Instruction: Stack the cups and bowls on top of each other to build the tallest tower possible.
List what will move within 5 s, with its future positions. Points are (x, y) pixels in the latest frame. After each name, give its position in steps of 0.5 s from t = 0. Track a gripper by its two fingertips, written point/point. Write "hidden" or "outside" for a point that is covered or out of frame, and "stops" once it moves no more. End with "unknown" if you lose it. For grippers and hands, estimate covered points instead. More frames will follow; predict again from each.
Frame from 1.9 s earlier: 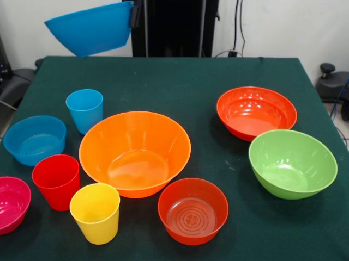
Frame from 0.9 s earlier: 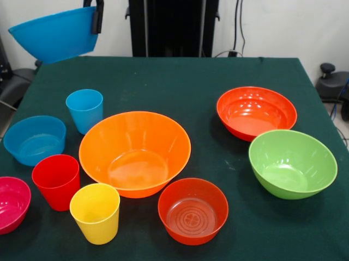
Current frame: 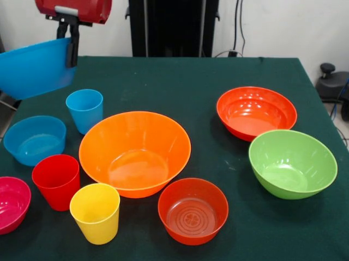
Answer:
large glossy blue bowl: (33, 69) (35, 90) (67, 107) (84, 123) (86, 132) (101, 133) (122, 134) (132, 141) (131, 148) (130, 153) (131, 156)
gripper: (71, 62)/(71, 62) (62, 83)/(62, 83) (108, 101)/(108, 101) (136, 117)/(136, 117) (133, 130)/(133, 130) (140, 134)/(140, 134) (166, 138)/(166, 138) (179, 144)/(179, 144) (181, 151)/(173, 149) (180, 148)/(155, 142) (155, 136)/(129, 129)

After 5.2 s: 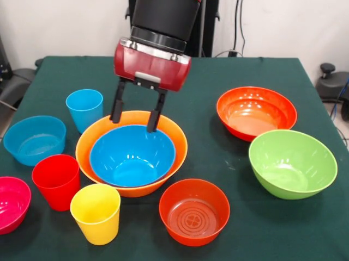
gripper: (147, 131)/(121, 124) (69, 117)/(41, 108) outside outside (6, 138)/outside outside outside outside (38, 153)/(15, 151) (73, 150)/(48, 151) (90, 158)/(67, 159)

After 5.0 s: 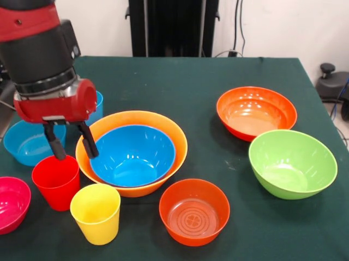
large glossy blue bowl: (133, 156) (132, 156) (129, 157) (123, 159) (125, 160) (137, 159) (141, 159) stops
large orange bowl: (131, 154) (131, 153) (128, 151) (123, 153) (125, 154) (137, 156) (140, 157) stops
red cup: (57, 182) (57, 181) (52, 181) (48, 181) (49, 180) (54, 180) (57, 181) stops
yellow cup: (96, 214) (95, 214) (91, 215) (84, 218) (83, 217) (89, 214) stops
gripper: (89, 157)/(65, 158) (105, 170)/(83, 170) (107, 179)/(85, 180) (100, 185)/(78, 185) (99, 183)/(78, 183) (111, 155)/(89, 157) (109, 137)/(85, 140) (101, 133)/(77, 135) (93, 129)/(70, 131) (86, 129)/(64, 131) (74, 129)/(52, 130)

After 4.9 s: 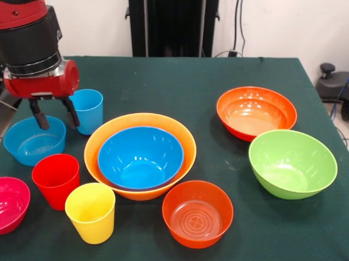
small translucent blue bowl: (35, 140) (35, 140) (35, 140) (35, 140) (35, 140) (35, 140) (38, 140) (38, 138) (47, 131) (46, 120) (48, 110)
gripper: (75, 129)/(53, 130) (68, 131)/(47, 132) (78, 136)/(57, 137) (83, 140)/(63, 141) (86, 138)/(66, 140) (81, 138)/(65, 139) (71, 136)/(71, 136) (70, 131)/(70, 131) (68, 115)/(68, 115) (60, 100)/(60, 100) (60, 88)/(60, 88)

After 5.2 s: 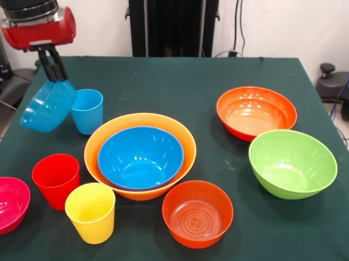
small translucent blue bowl: (49, 105) (56, 95) (58, 96) (71, 101) (89, 104) (102, 110) (115, 118) (129, 125) (135, 141) (141, 160) (141, 160)
gripper: (62, 83)/(62, 83) (69, 69)/(69, 69) (72, 70)/(72, 70) (81, 71)/(81, 71) (104, 70)/(104, 70) (121, 76)/(121, 76) (130, 84)/(130, 84) (147, 97)/(147, 97) (170, 100)/(151, 104) (176, 97)/(147, 104) (171, 97)/(142, 103)

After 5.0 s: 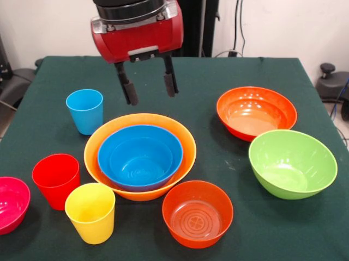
gripper: (171, 97)/(142, 103) (139, 94)/(109, 100) (118, 79)/(89, 84) (136, 82)/(109, 87) (138, 95)/(111, 99) (135, 100)/(109, 104) (142, 98)/(118, 101) (145, 97)/(121, 101) (142, 97)/(120, 101) (136, 87)/(114, 91) (125, 77)/(102, 80)

